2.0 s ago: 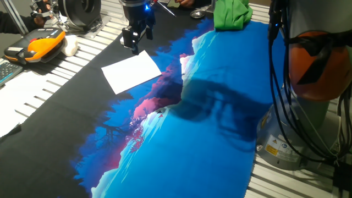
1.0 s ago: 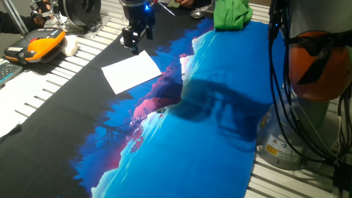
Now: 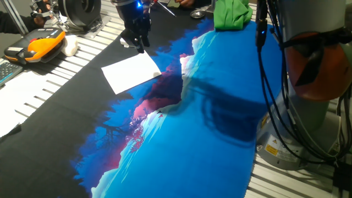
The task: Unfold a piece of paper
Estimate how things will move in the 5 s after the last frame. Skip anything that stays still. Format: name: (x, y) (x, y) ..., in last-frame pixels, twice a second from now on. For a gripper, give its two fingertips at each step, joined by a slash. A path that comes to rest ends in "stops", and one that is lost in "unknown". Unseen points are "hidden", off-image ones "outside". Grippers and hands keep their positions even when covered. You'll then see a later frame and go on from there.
gripper: (141, 52)/(147, 46) (144, 49)/(145, 49) (145, 49)/(145, 49) (144, 49)/(144, 49) (144, 49)/(144, 49) (144, 49)/(144, 49) (143, 49)/(144, 48) (139, 43)/(140, 42) (134, 42)/(135, 41) (132, 43)/(132, 43) (132, 44)/(132, 44)

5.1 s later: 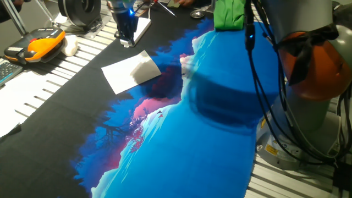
gripper: (132, 44)/(132, 44) (131, 44)/(131, 43) (126, 41)/(127, 40) (127, 44)/(128, 43) (127, 47)/(129, 46) (128, 51)/(129, 50) (128, 53)/(129, 52) (129, 57)/(130, 56) (129, 59)/(130, 58) (130, 59)/(132, 58) (137, 62)/(137, 62)

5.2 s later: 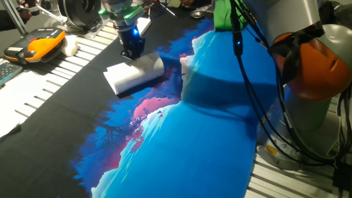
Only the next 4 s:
white sheet of paper: (134, 73) (134, 73) (134, 73) (134, 72) (135, 74) (137, 78) (139, 84) stops
gripper: (139, 64)/(139, 64) (140, 64)/(140, 64) (140, 64)/(140, 64) (140, 64)/(140, 64) (141, 67)/(141, 67) (146, 80)/(146, 80) (150, 89)/(150, 89) (151, 92)/(152, 91) (152, 93)/(154, 91)

